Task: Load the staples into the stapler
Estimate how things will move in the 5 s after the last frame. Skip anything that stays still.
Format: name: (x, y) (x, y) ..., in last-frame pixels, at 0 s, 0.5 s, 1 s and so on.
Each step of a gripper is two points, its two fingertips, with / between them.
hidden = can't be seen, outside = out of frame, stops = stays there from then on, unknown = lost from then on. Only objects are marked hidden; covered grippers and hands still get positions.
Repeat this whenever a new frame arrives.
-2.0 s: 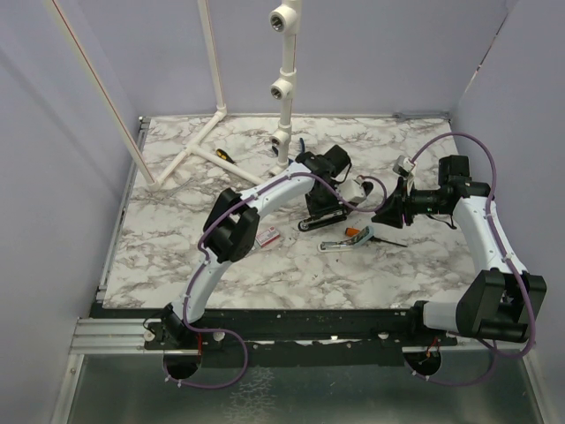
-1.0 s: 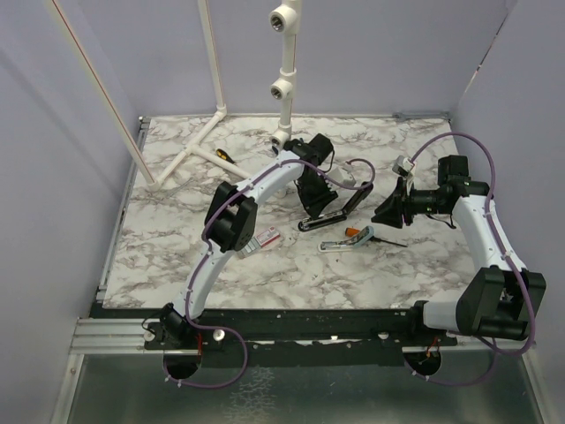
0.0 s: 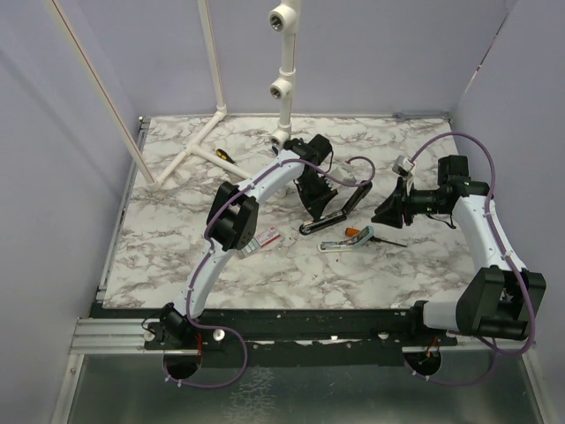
robot's left gripper: (317, 218)/(318, 219) (319, 216)/(319, 216) (318, 212)/(318, 212) (318, 210)/(318, 210) (318, 212)/(318, 213) (299, 228)/(299, 228) (296, 241)/(296, 242) (299, 248)/(299, 250) (301, 254)/(301, 258) (301, 247)/(302, 262) (295, 243)/(298, 257)

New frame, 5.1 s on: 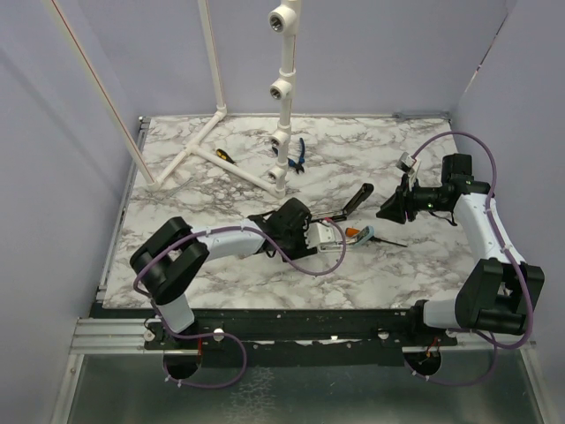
robot's left gripper: (297, 242)/(300, 257) (300, 242)/(302, 252) (298, 244)/(300, 252) (298, 247)/(299, 248) (312, 245)/(312, 245) (328, 237)/(328, 238) (330, 240)/(330, 240) stops
robot's right gripper: (377, 214)/(381, 208) (377, 214)/(381, 208) (377, 214)/(381, 208) (377, 214)/(380, 207) (370, 215)/(372, 204) (357, 235)/(356, 222) (345, 243)/(343, 228) (337, 243)/(335, 233) (335, 243)/(334, 237) stops

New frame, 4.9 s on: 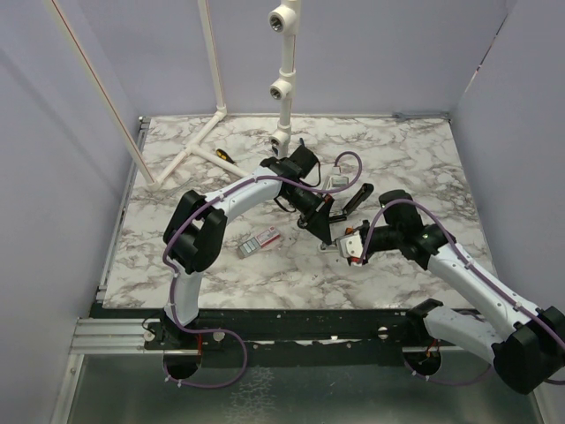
robot's left gripper: (331, 242)/(332, 243) (331, 242)/(332, 243) (327, 240)/(327, 243) (314, 235)/(314, 241) (302, 197)/(307, 215) (291, 188)/(304, 219) (291, 193)/(302, 226) (318, 212)/(315, 242) (322, 218)/(318, 237) (323, 218)/(320, 233) (323, 222)/(321, 232)
robot's right gripper: (335, 243)/(335, 240) (335, 243)/(335, 241) (337, 245)/(336, 243) (341, 254)/(341, 252) (332, 240)/(332, 239) (332, 239)/(332, 238) (332, 238)/(332, 237) (330, 229)/(330, 228) stops

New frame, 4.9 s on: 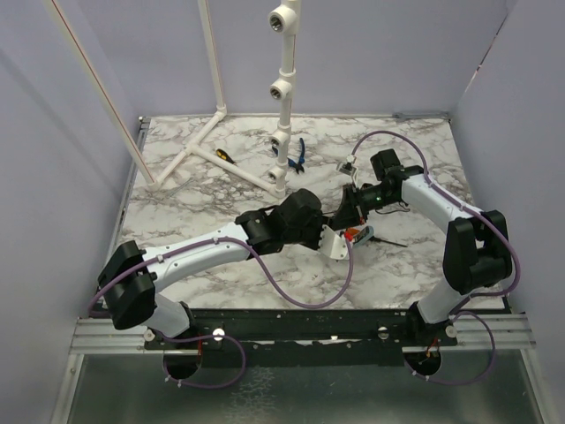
robot's left gripper: (323, 222)/(321, 232) (323, 224)/(321, 230) (323, 218)/(319, 237) (321, 222)/(316, 242) (327, 226)/(323, 241) (326, 230)/(323, 240) (325, 233)/(323, 240) (325, 233)/(323, 239) (326, 234)/(324, 238) (325, 235)/(324, 238) (317, 228)/(316, 231)
robot's right gripper: (328, 229)/(328, 228) (328, 229)/(328, 228) (328, 229)/(328, 229) (329, 235)/(329, 234) (330, 236)/(330, 235) (330, 236)/(330, 235) (330, 236)/(330, 235) (330, 236)/(330, 235) (330, 236)/(330, 235) (332, 238)/(329, 235) (342, 226)/(342, 218)

